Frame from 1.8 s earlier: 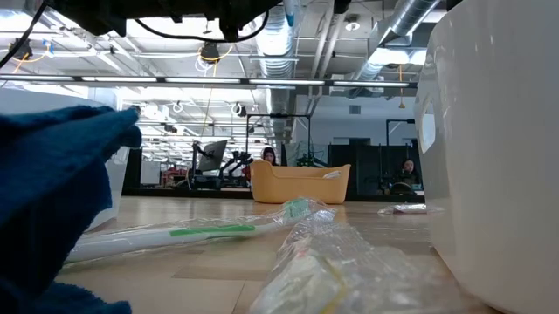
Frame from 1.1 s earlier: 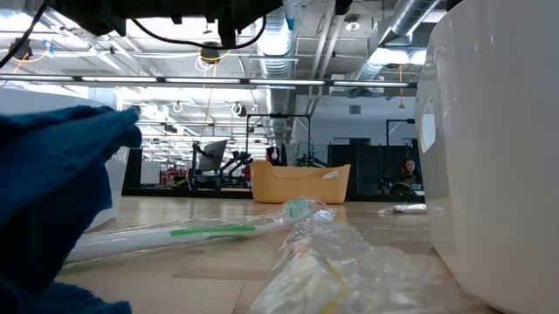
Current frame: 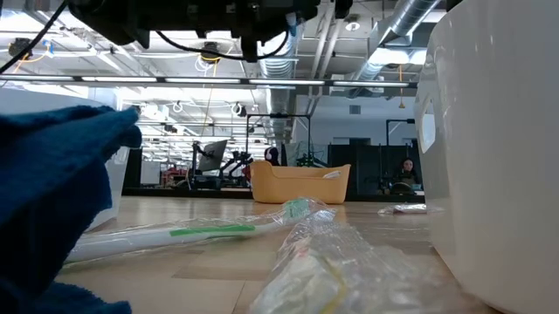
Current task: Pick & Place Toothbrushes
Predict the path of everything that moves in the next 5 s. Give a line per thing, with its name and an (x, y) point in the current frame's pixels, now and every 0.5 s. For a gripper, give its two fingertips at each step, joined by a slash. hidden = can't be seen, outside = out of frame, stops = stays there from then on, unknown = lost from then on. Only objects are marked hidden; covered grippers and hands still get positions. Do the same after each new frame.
wrapped blue toothbrush: (292, 13) (288, 7) (289, 12) (238, 26) (171, 21) (81, 34) hidden hidden hidden hidden hidden
robot's left gripper: (317, 7)/outside outside outside (282, 9)/(282, 8) (189, 52)/(190, 50) (41, 0)/outside outside outside outside outside (65, 135)/(68, 122)
robot's right gripper: outside outside outside outside outside outside outside/(326, 2) outside/(326, 2) outside/(328, 8) stops

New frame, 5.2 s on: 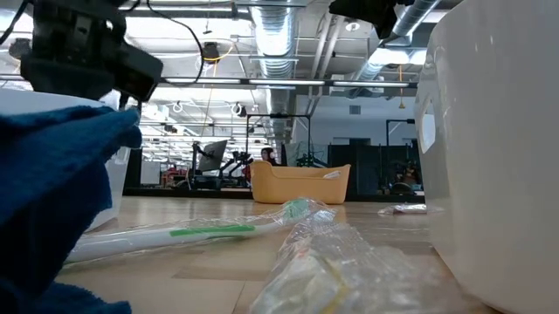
wrapped green and white toothbrush: (196, 232) (196, 232) (196, 232) (196, 232) (196, 232) (196, 232) (190, 231) (190, 224) (210, 210) (220, 204) (221, 205)
robot's left gripper: (73, 156)/(73, 155) (57, 124)/(57, 124) (197, 19)/(197, 19) outside (263, 75)/(263, 74) (276, 146)/(276, 146) (285, 190)/(285, 189) (245, 240)/(245, 240) (257, 128)/(257, 128) (234, 138)/(230, 138) (250, 199)/(237, 208)
robot's right gripper: outside/(328, 8) outside/(329, 13) (337, 6)/(335, 28) (348, 57)/(347, 70) (357, 74)/(356, 84) (360, 78)/(359, 88) (361, 79)/(360, 89) (360, 80)/(359, 90) (360, 80)/(359, 89) (364, 85)/(363, 93) (368, 89)/(367, 97)

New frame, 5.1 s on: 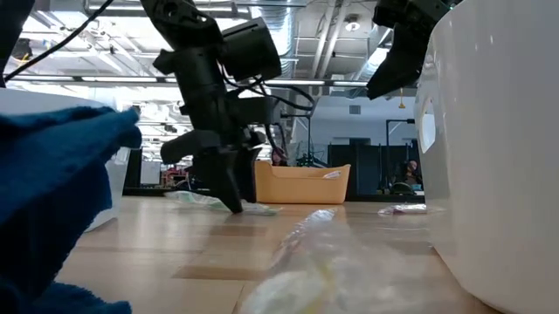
wrapped green and white toothbrush: (222, 205) (214, 203) (255, 81) (272, 10) (257, 4) (257, 6) (258, 13) (258, 14) stops
robot's left gripper: (251, 203)/(237, 213) (246, 210)/(245, 211) (289, 51)/(289, 50) outside outside outside outside outside outside stops
robot's right gripper: (368, 89)/(367, 97) (368, 89)/(367, 97) (367, 88)/(365, 96) (355, 73)/(354, 84) outside/(302, 1) outside outside/(270, 6) outside/(258, 13) outside/(258, 12) outside/(258, 13) (254, 5)/(258, 18)

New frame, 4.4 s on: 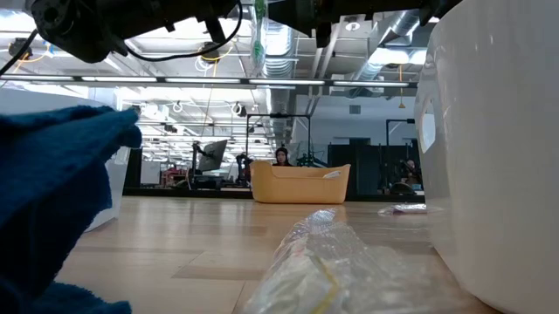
wrapped green and white toothbrush: (259, 17) (259, 18) (259, 19) (259, 20) (260, 21) (260, 22) (260, 24) (271, 25) (311, 33) (397, 10) hidden
robot's left gripper: outside outside outside outside outside outside outside (269, 2)/outside (269, 4)/outside (270, 9)/outside (270, 12)/outside
robot's right gripper: outside/(258, 12) (253, 4)/(259, 19) (255, 8)/(257, 15) (256, 12)/(256, 13) (256, 13)/(256, 14) (257, 19)/(257, 20) (258, 23)/(258, 24) (267, 24)/(267, 24) (301, 31)/(301, 31) (406, 37)/(406, 38) (544, 44)/(543, 45)

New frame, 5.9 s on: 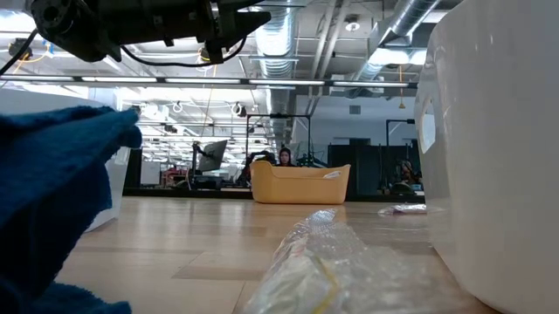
wrapped pink and white toothbrush: (426, 209) (426, 209) (426, 209) (426, 209) (426, 209) (426, 209) (426, 209) (426, 209) (419, 207) (396, 189) (351, 147)
robot's left gripper: (270, 13)/outside (270, 13)/outside (270, 14)/outside (271, 14)/outside (271, 14)/outside (271, 15)/outside (271, 15)/outside (271, 16)/outside (271, 19)/outside (272, 23)/(273, 2) (272, 28)/(274, 8)
robot's right gripper: outside outside outside outside (451, 98)/(443, 99) (432, 155)/(423, 154) (440, 190)/(430, 189) (452, 209)/(441, 206) (451, 215)/(445, 213) (429, 209)/(429, 209) (372, 140)/(372, 141)

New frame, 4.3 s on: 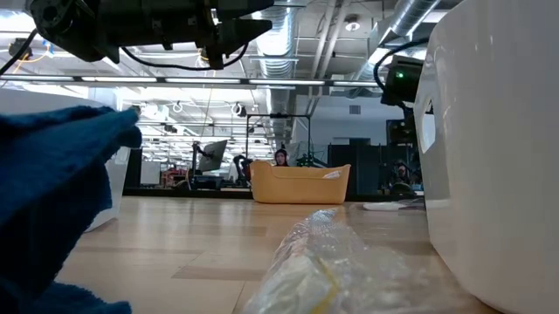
wrapped pink and white toothbrush: (414, 206) (369, 164) (324, 121) (298, 146) (298, 152) (299, 157) (302, 165) (302, 174) stops
robot's left gripper: (272, 22)/(273, 1) (272, 26)/(273, 6) (272, 29)/(274, 9) (267, 49)/(268, 29) (266, 48)/(265, 24) (266, 47)/(265, 24) (266, 47)/(265, 24) (266, 47)/(265, 24) (266, 41)/(264, 17) (265, 22)/outside outside
robot's right gripper: (439, 216)/(438, 216) (403, 175)/(403, 175) (330, 118)/(330, 118) (301, 142)/(301, 142) (309, 153)/(309, 153) (300, 150)/(300, 150) (301, 153)/(301, 153) (301, 149)/(300, 148) (316, 99)/(316, 105) (324, 19)/(318, 38) outside

